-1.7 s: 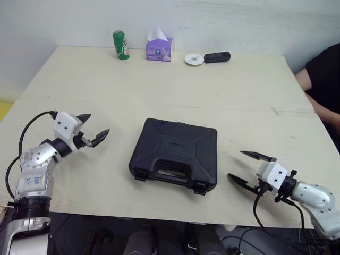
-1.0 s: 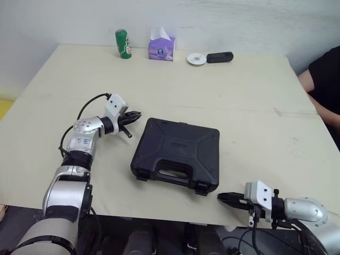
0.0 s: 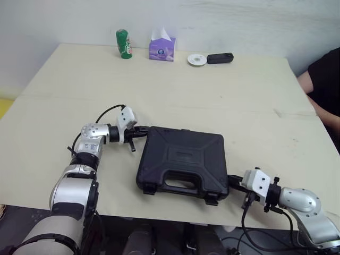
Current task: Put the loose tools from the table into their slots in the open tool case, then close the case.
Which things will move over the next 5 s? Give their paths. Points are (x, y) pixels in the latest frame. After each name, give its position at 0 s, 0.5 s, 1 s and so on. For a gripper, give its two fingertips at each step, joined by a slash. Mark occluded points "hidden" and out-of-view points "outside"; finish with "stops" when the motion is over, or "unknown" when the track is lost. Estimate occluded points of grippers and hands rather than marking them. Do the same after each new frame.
black plastic tool case: (184, 163) (186, 165) (186, 161) (186, 156) (189, 156) stops
left gripper: (150, 127)/(150, 130) (156, 126)/(156, 128) (152, 134)/(152, 137) (150, 140)/(150, 143) (166, 129)/(166, 132) (188, 125)/(187, 127) (219, 129)/(219, 132) (227, 133)/(226, 135) (226, 134)/(225, 137) (223, 134)/(222, 137) (220, 135)/(219, 138)
right gripper: (226, 176)/(225, 178) (230, 205)/(230, 208) (224, 189)/(223, 192) (219, 166)/(218, 168) (231, 160)/(230, 162) (239, 156)/(237, 158) (239, 154)/(238, 157) (237, 151)/(236, 153) (235, 148)/(234, 150) (233, 146)/(232, 148) (231, 145)/(229, 147)

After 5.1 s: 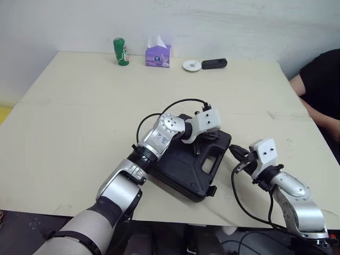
left gripper: (219, 135)/(218, 138) (223, 139)/(222, 141) (211, 160)/(210, 162) (204, 174)/(203, 176) (204, 177)/(203, 179) (204, 180)/(203, 181) (204, 180)/(203, 181) (203, 179)/(203, 181) (204, 180)/(203, 182) (204, 181)/(204, 183) (177, 165)/(178, 174)
right gripper: (230, 145)/(229, 147) (233, 148)/(232, 149) (242, 173)/(240, 176) (241, 191)/(240, 193) (228, 195)/(226, 198) (219, 193)/(218, 195) (213, 192)/(212, 194) (211, 190)/(210, 193) (210, 188)/(210, 191) (209, 186)/(209, 189) (235, 180)/(231, 192)

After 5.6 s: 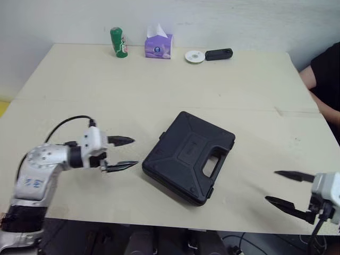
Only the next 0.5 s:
left gripper: (135, 140)/(139, 162) (78, 138)/(92, 158)
right gripper: (274, 172)/(265, 197) (306, 143)/(292, 170)

